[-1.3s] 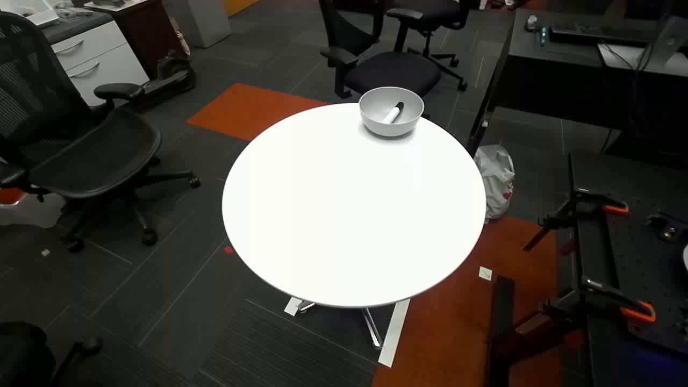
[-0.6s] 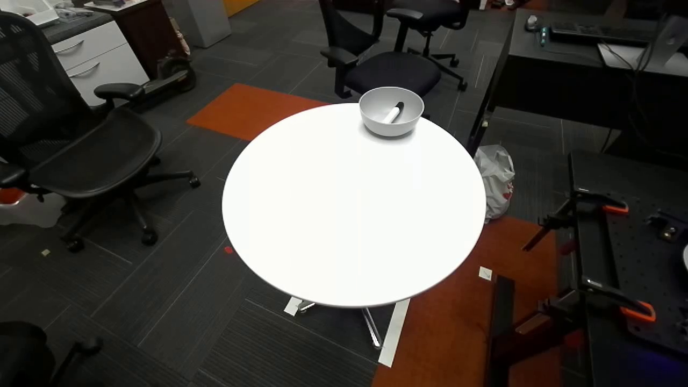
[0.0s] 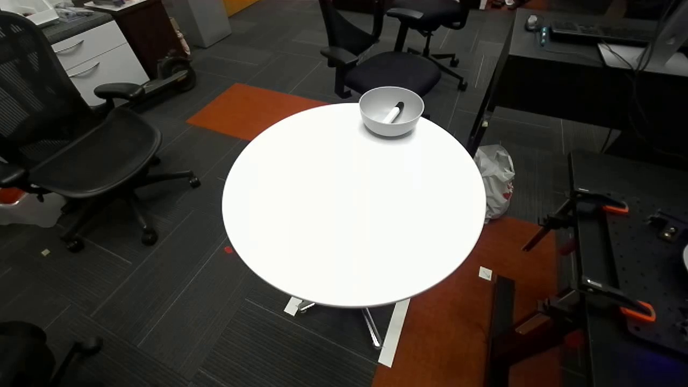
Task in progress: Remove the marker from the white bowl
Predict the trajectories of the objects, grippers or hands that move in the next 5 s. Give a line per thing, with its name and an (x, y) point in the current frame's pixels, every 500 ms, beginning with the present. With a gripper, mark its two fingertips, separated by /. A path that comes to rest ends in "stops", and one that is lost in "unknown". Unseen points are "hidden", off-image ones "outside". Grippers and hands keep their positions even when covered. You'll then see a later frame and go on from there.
gripper: outside (480, 22)/(424, 16) (457, 48)/(411, 40) (456, 52)/(410, 44) (449, 60)/(408, 51) (409, 87)/(380, 71) (407, 103)/(382, 88) (405, 110)/(382, 95) (405, 117)/(382, 104) (399, 120)/(388, 114) (395, 110)/(390, 107)

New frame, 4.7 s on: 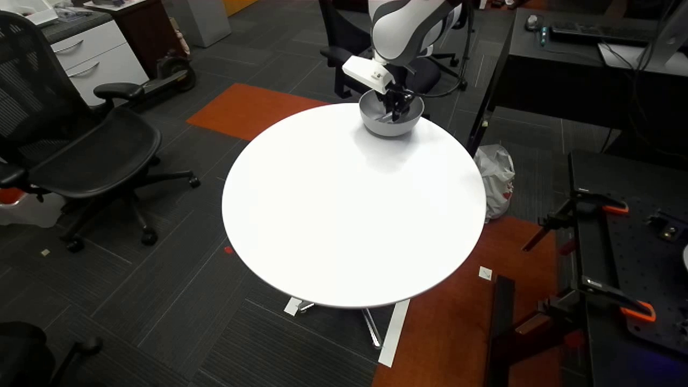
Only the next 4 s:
white marker with black cap: (390, 114) (387, 97) (392, 70) (391, 84) (395, 125) (404, 147) (397, 160) (391, 173) (391, 173)
gripper: (396, 119)/(390, 115) (396, 99)/(391, 95) (404, 66)/(398, 63) (400, 82)/(392, 79) (404, 124)/(394, 122) (410, 145)/(402, 143) (402, 156)/(394, 154) (400, 160)/(386, 157) (407, 156)/(374, 146)

